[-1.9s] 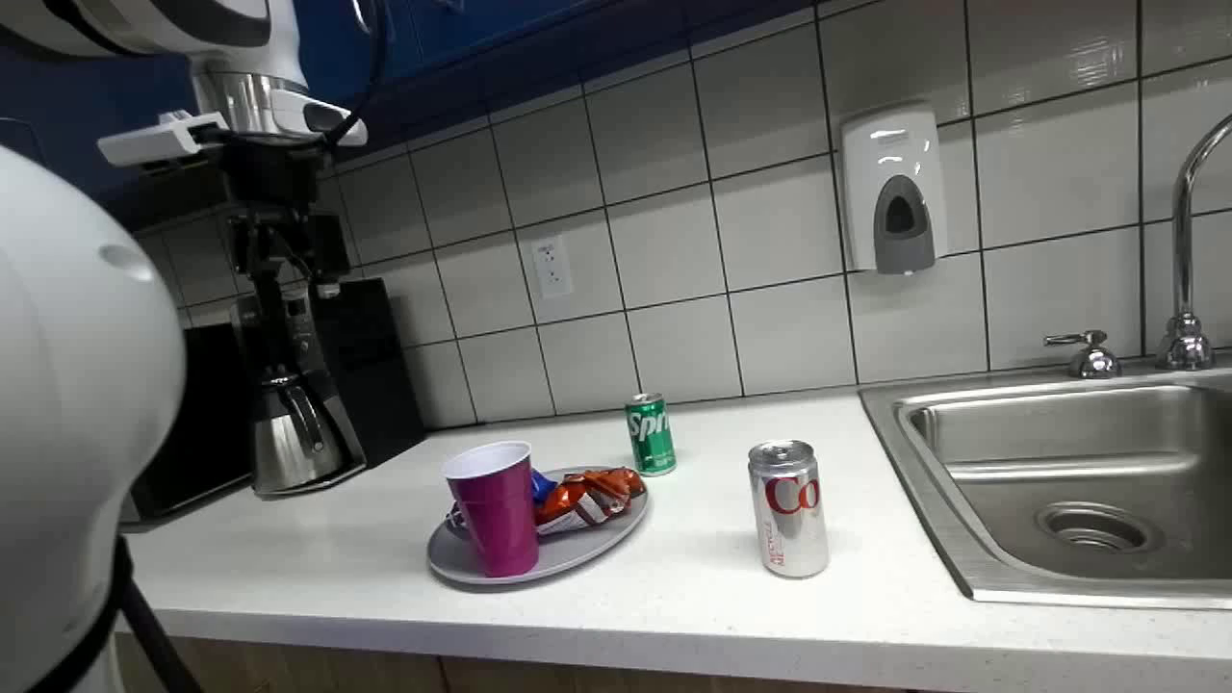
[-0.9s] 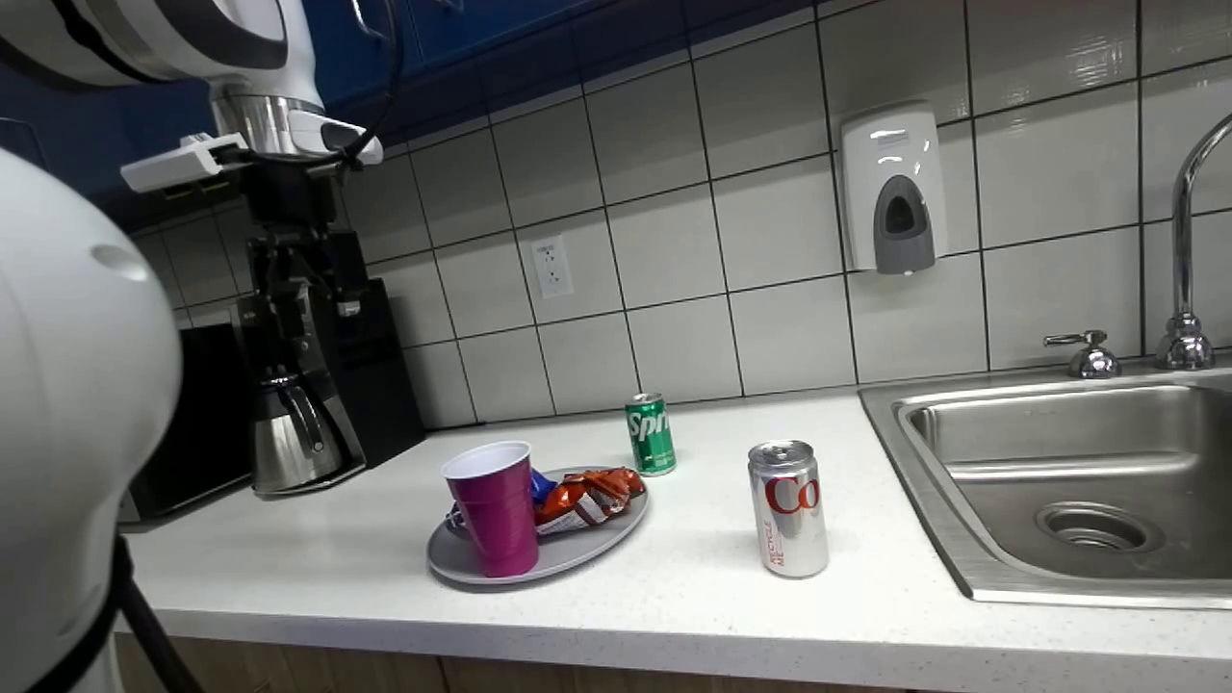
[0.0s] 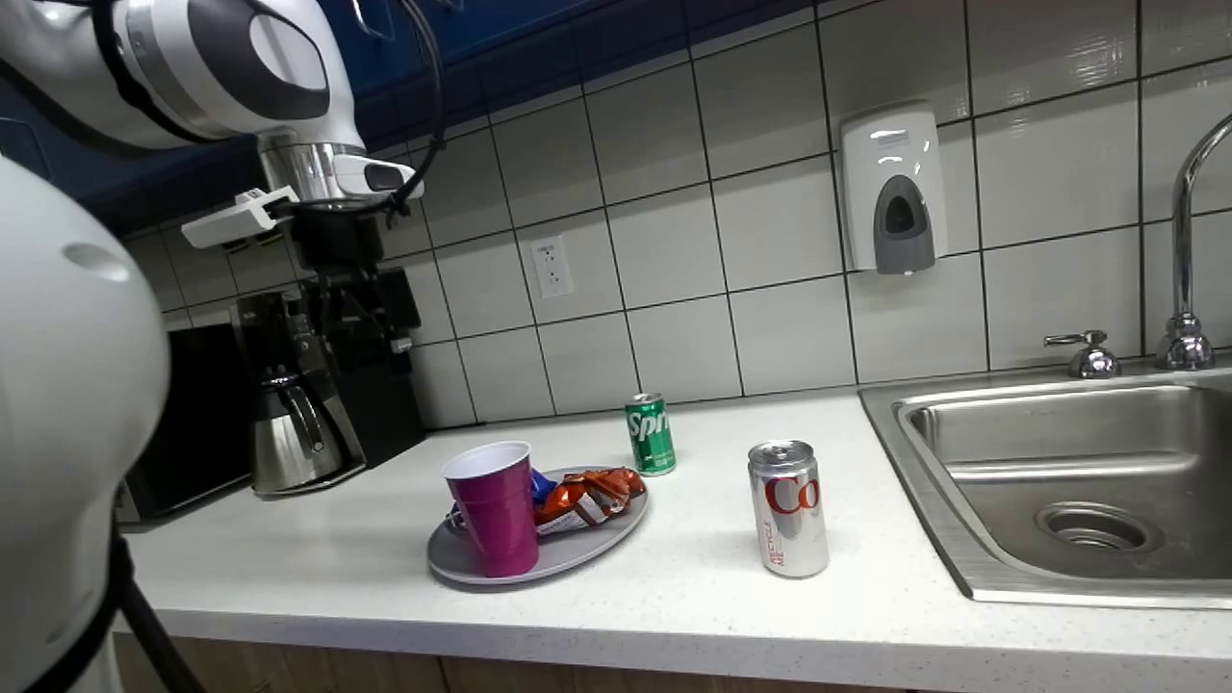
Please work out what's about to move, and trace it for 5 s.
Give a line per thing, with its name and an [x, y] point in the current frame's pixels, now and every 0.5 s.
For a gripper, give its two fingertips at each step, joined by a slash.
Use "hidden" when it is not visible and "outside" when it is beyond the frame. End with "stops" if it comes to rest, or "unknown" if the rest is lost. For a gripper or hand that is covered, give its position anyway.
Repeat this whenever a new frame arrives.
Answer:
magenta plastic cup: [495, 508] [495, 508] [495, 508] [495, 508] [493, 508] [493, 508] [489, 504] [480, 496] [440, 466] [407, 441] [398, 430]
gripper: [405, 372]/[351, 372] [423, 395]/[371, 393] [445, 416]/[395, 412] [470, 444]/[420, 438] [488, 456]/[439, 450] [492, 463]/[445, 457] [480, 471]/[461, 468] [464, 456]/[461, 455] [430, 427]/[427, 427] [380, 407]/[378, 407] [379, 398]/[377, 399]

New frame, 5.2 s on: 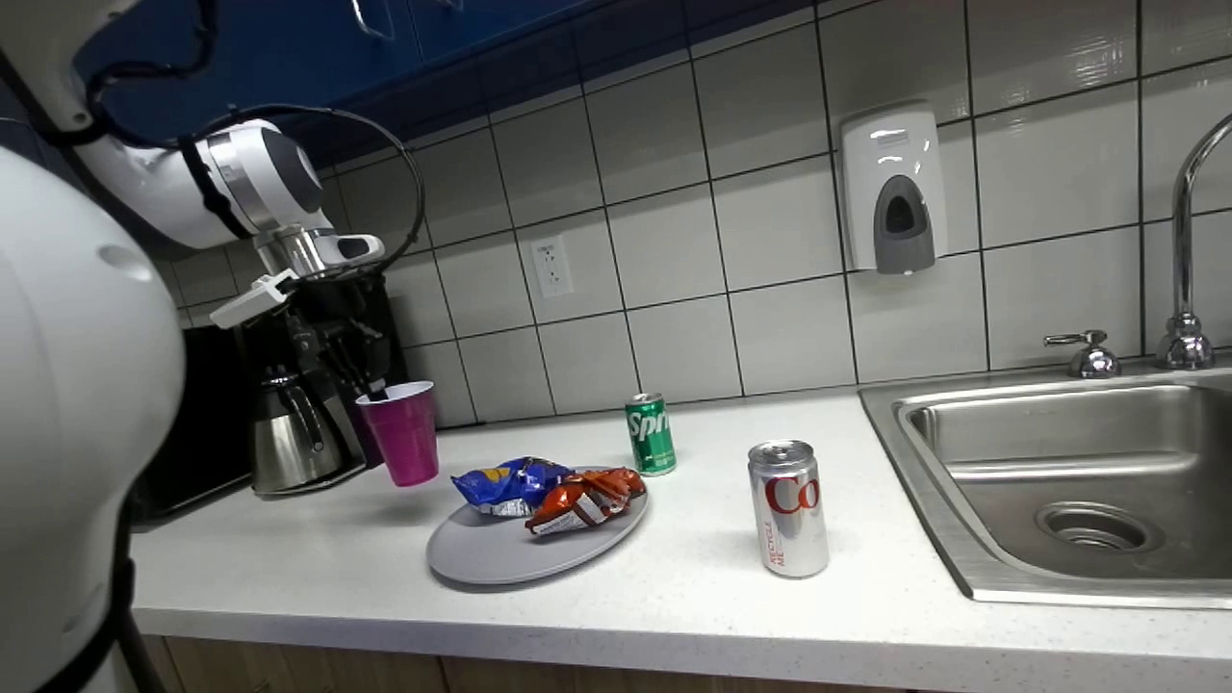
magenta plastic cup: [402, 431] [397, 449] [397, 464] stops
gripper: [383, 404]/[380, 404] [380, 423]/[378, 423] [380, 436]/[378, 436] [380, 442]/[377, 442] [386, 431]/[363, 438] [380, 399]/[342, 411] [374, 381]/[337, 394] [394, 390]/[356, 401] [434, 399]/[395, 408] [470, 412]/[432, 417] [510, 408]/[471, 412]

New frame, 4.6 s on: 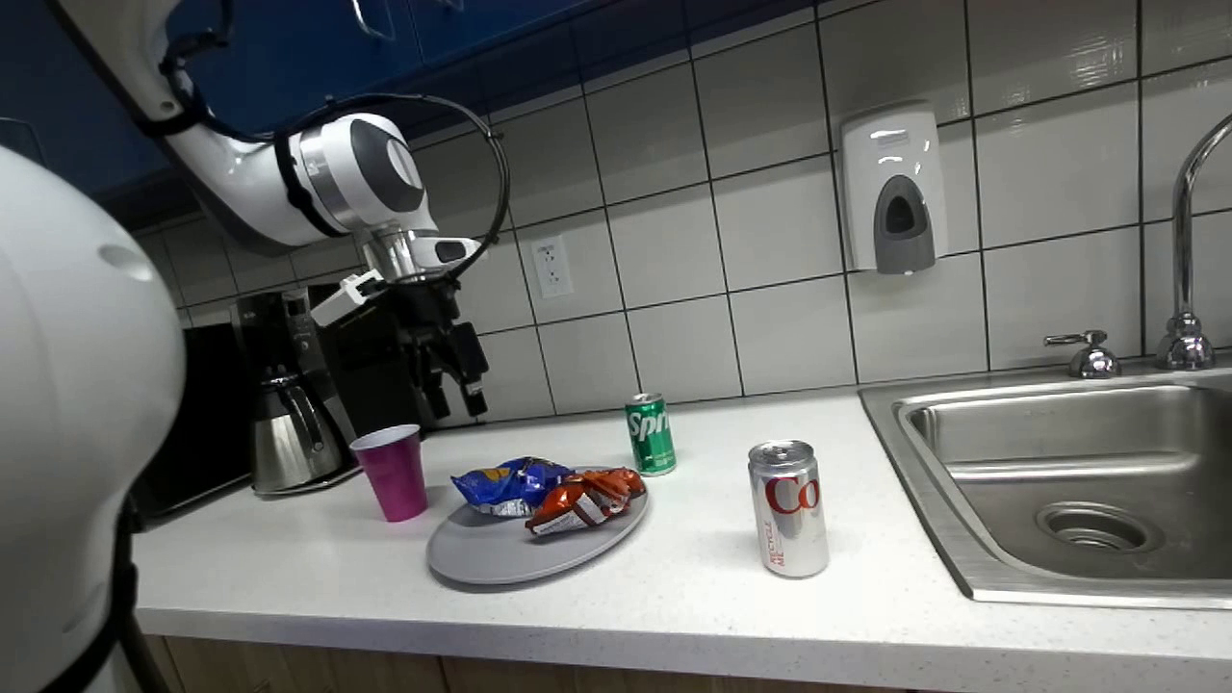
gripper: [478, 412]/[440, 416] [515, 407]/[476, 411] [537, 415]/[495, 417] [560, 437]/[513, 437] [576, 456]/[527, 456] [589, 466]/[540, 466] [595, 473]/[546, 472] [599, 473]/[551, 472] [606, 475]/[557, 473] [599, 482]/[565, 480] [584, 485]/[580, 484]

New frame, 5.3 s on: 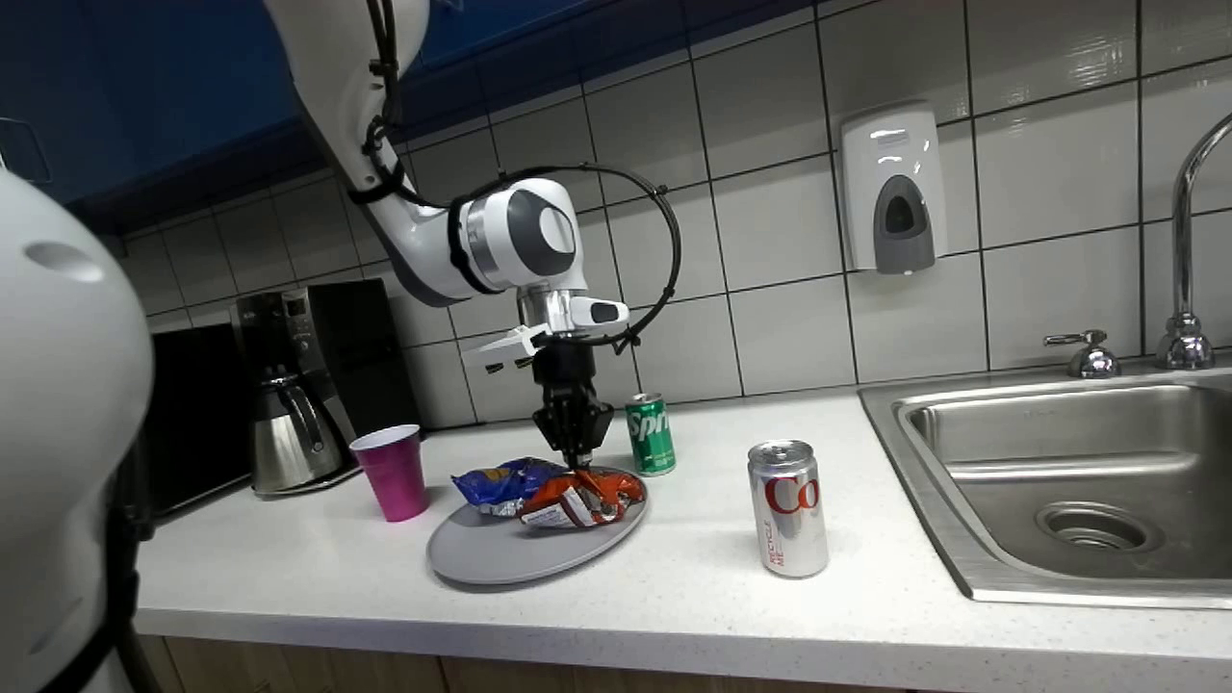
red-orange chip bag: [581, 500] [577, 478] [577, 458] [594, 444] [627, 435] [666, 426] [701, 423] [730, 426] [754, 433] [760, 449] [760, 464]
gripper: [582, 484]/[582, 484] [580, 465]/[580, 465] [575, 442]/[575, 442] [593, 427]/[593, 427] [627, 421]/[627, 421] [670, 415]/[669, 415] [700, 404]/[699, 404] [730, 404]/[730, 404] [754, 421]/[753, 421] [763, 431]/[756, 430] [771, 420]/[735, 414]

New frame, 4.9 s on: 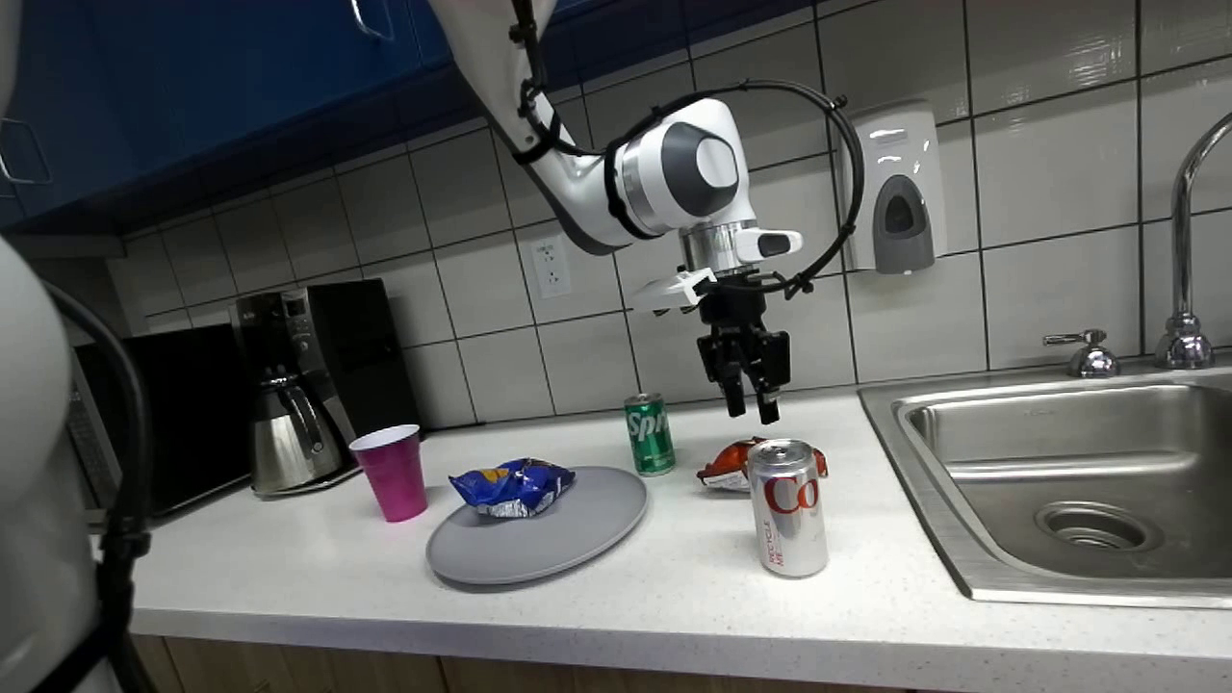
gripper: [772, 423]/[740, 418] [735, 393]/[688, 387] [671, 383]/[624, 378] [604, 386]/[558, 382] [576, 390]/[531, 387] [576, 392]/[531, 388] [553, 392]/[520, 386] [528, 412]/[511, 400] [514, 437]/[510, 422] [505, 457]/[505, 440] [508, 466]/[510, 449]

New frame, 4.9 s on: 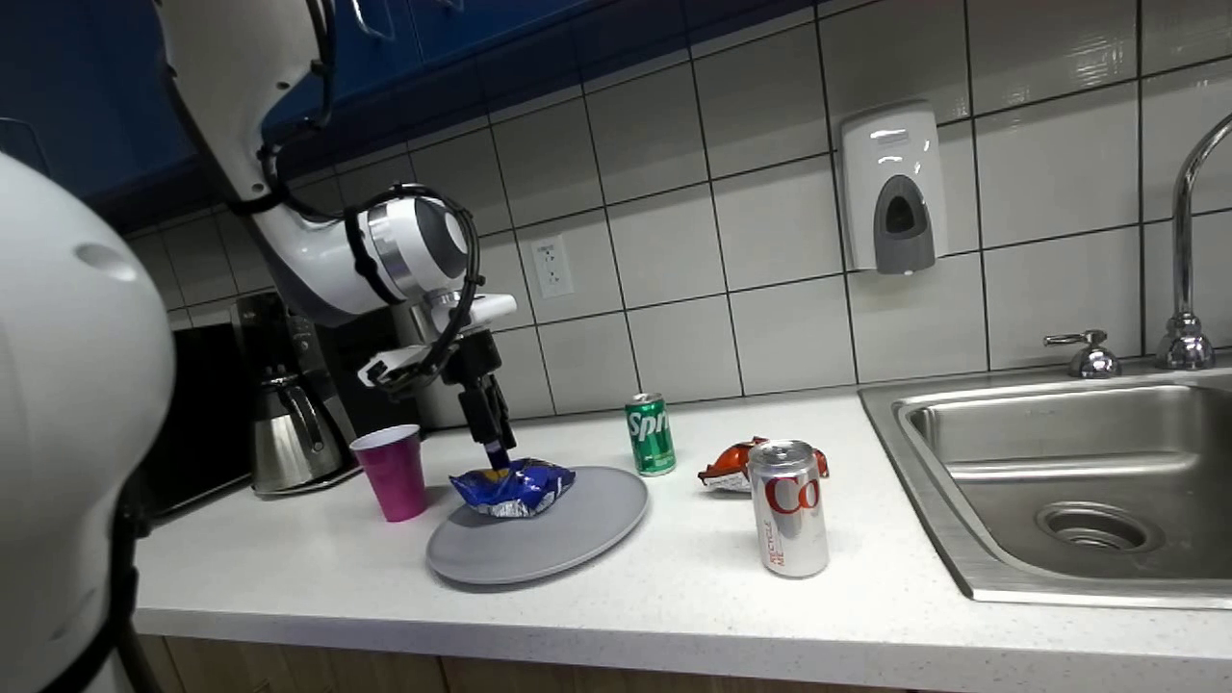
blue chip bag: [512, 489] [513, 489] [513, 489] [515, 488] [519, 483] [522, 480] [526, 468] [534, 444] [541, 421] [551, 410] [562, 414]
gripper: [505, 465]/[507, 448] [519, 466]/[521, 449] [524, 466]/[524, 450] [525, 471]/[525, 458] [527, 469]/[527, 465] [526, 464]/[526, 464] [524, 450]/[524, 449] [525, 424]/[525, 424] [541, 400]/[541, 400] [556, 398]/[556, 398] [568, 404]/[568, 404]

